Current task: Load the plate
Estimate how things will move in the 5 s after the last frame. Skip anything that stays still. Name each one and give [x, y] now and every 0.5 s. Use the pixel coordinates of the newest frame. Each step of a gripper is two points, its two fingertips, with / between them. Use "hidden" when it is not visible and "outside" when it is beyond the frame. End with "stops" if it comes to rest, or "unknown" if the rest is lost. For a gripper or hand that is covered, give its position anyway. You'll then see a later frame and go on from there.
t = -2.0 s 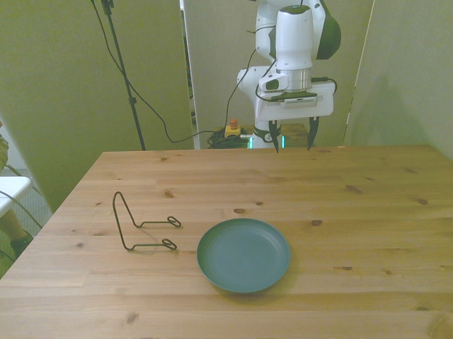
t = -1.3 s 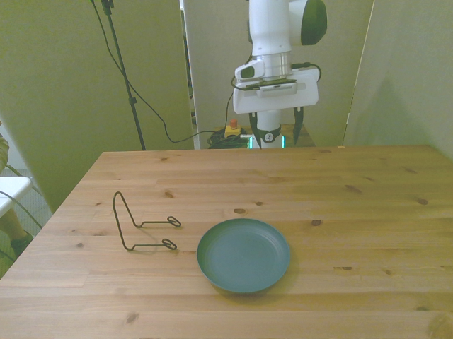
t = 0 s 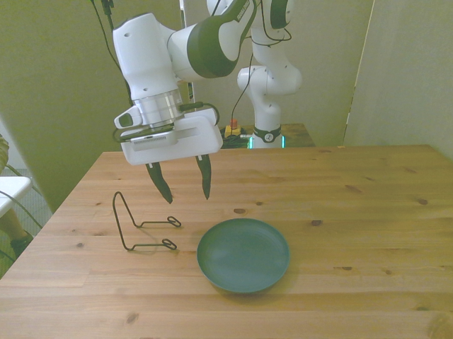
green plate: [243, 256] [243, 256] [243, 256] [243, 256] [244, 255] [247, 254] [253, 249] [261, 232] [249, 194] [211, 184] [177, 173]
robot gripper: [171, 203]/[207, 199] [173, 237]/[211, 232] [181, 248]/[218, 243] [188, 252]/[222, 246] [195, 252]/[218, 247] [200, 253]/[213, 252] [208, 247]/[214, 248] [218, 224]/[220, 225] [209, 178]/[212, 178] [175, 162]/[178, 163] [146, 146]/[149, 147]

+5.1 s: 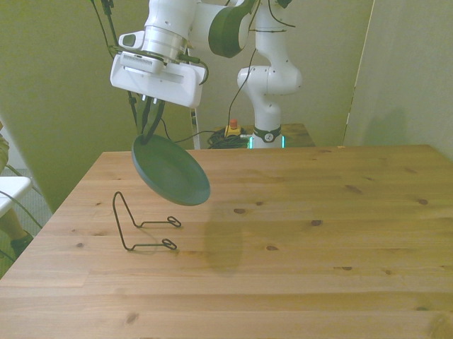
green plate: [171, 170] [141, 170] [125, 173] [122, 182] [131, 195] [140, 202] [141, 200] [136, 197] [133, 201] [133, 206] [134, 210]
robot gripper: [140, 143]/[143, 144] [116, 137]/[119, 139] [105, 137]/[108, 139] [104, 143]/[107, 145] [112, 153]/[116, 155] [124, 160]/[127, 163] [124, 157]/[128, 160] [121, 154]/[124, 157] [117, 159]/[120, 161] [116, 161]/[121, 165] [113, 156]/[121, 166]

